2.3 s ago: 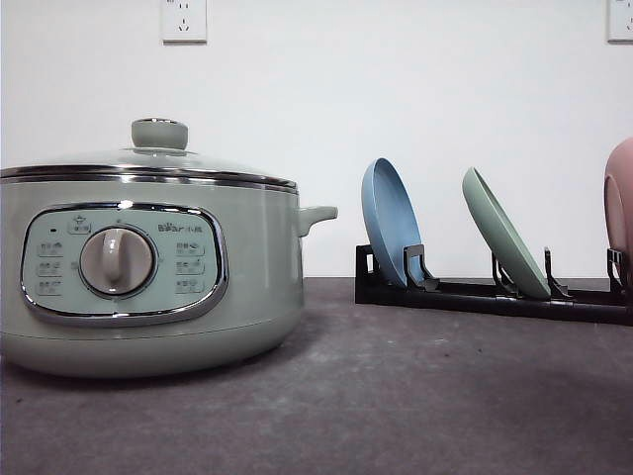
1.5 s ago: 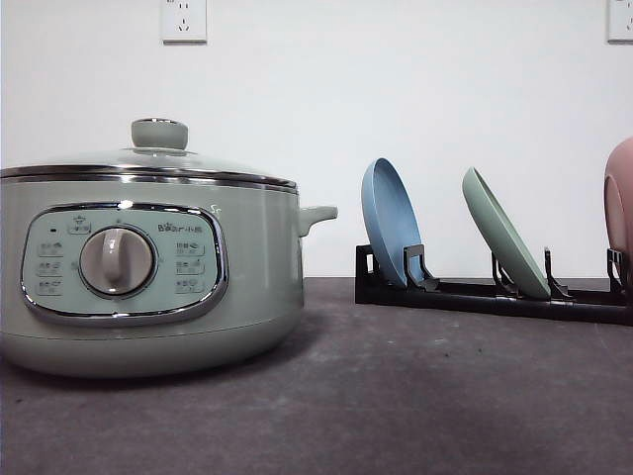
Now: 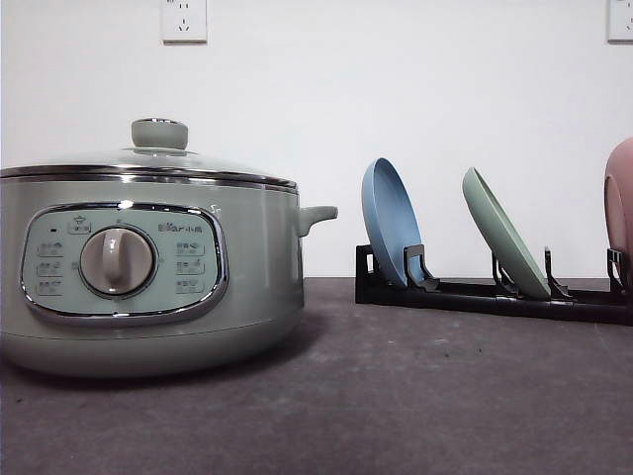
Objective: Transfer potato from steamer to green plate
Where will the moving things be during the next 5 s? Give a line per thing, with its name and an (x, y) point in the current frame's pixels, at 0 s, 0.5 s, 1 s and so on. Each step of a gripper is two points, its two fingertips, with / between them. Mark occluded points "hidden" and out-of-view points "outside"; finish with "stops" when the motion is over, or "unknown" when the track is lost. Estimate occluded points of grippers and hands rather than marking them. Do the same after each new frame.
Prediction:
green plate: (505, 234) (505, 234) (505, 234) (505, 234) (505, 234) (502, 210) (500, 186) (501, 172) (502, 158) (498, 214) (491, 317)
right gripper: outside outside outside (442, 155)/(494, 171) (453, 184)/(481, 186) (460, 169)/(477, 164) (457, 148)/(474, 142) (454, 139)/(472, 129) (451, 129)/(470, 116) (444, 206)/(462, 189) (434, 341)/(449, 320)

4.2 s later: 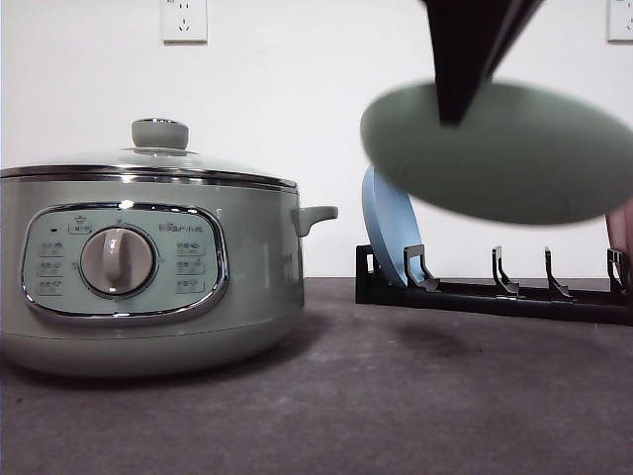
green plate: (502, 152) (495, 255) (488, 358) (487, 381) stops
right gripper: (450, 125)/(469, 111) (440, 260)/(457, 241) (430, 395)/(445, 372) (399, 381)/(440, 340) (338, 100)/(394, 112) (332, 34)/(388, 54) (328, 15)/(385, 30) (326, 0)/(383, 10) (327, 0)/(385, 12) stops

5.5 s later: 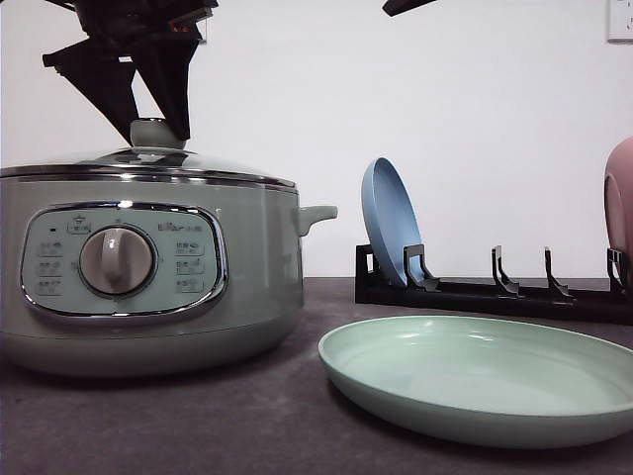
glass steamer lid: (146, 160) (146, 160) (104, 129) (59, 95) (28, 75) stops
right gripper: (329, 0)/(387, 14) (329, 0)/(387, 14) (329, 0)/(387, 14) (329, 0)/(387, 14) (331, 0)/(390, 18) (252, 0)/(318, 11) (146, 71)/(214, 109) (139, 167)/(206, 195) (139, 220)/(204, 240) (147, 234)/(198, 247) (151, 228)/(197, 239)

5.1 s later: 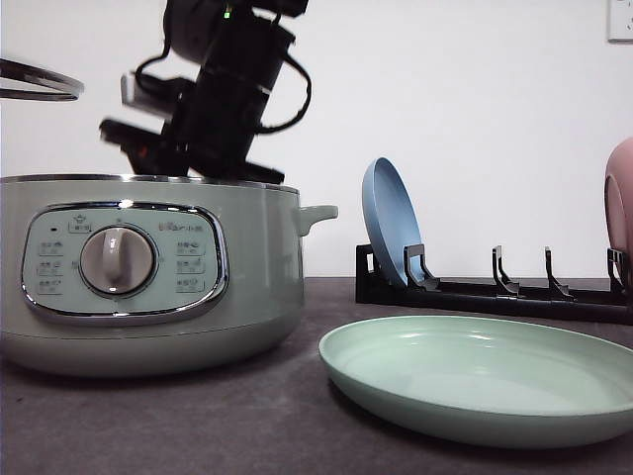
glass steamer lid: (29, 75) (37, 71) (46, 67) (56, 63) (67, 59) (77, 55) (85, 52) (106, 63) (132, 120) (141, 141) (146, 150)
orange-brown potato: hidden hidden (351, 26) (400, 136) (449, 246) (484, 330) (483, 348) stops
left gripper: outside outside outside outside outside (10, 18)/(72, 12) (24, 13)/(87, 11) (66, 26)/(125, 27) (111, 87)/(165, 86) (128, 113)/(180, 110) (137, 126)/(187, 123)
right gripper: (151, 226)/(198, 237) outside outside outside outside (445, 333)/(529, 333) (431, 335)/(532, 352) (423, 142)/(516, 166) (458, 44)/(547, 76) (462, 44)/(551, 76) (463, 46)/(553, 78)

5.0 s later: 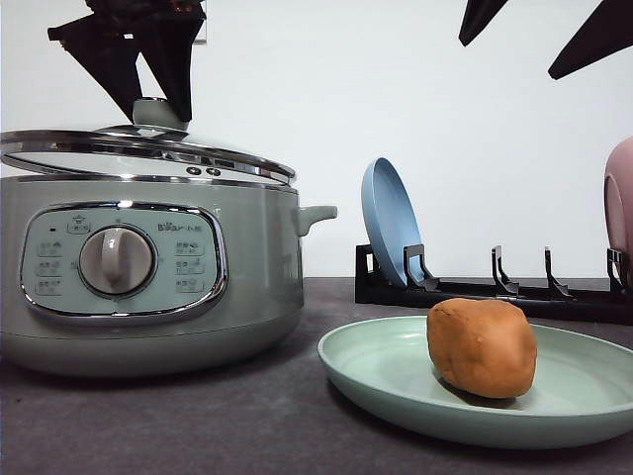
left gripper: (136, 125)/(187, 122) (139, 139)/(189, 136) (138, 133)/(189, 127) (133, 107)/(188, 96) outside outside outside outside outside outside outside
right gripper: (463, 46)/(553, 78) (463, 46)/(553, 78) (463, 46)/(553, 79) (464, 47)/(553, 80) (462, 50)/(550, 92) (472, 58)/(560, 113) (498, 76)/(591, 136) (530, 97)/(628, 160) (532, 98)/(631, 161) stops

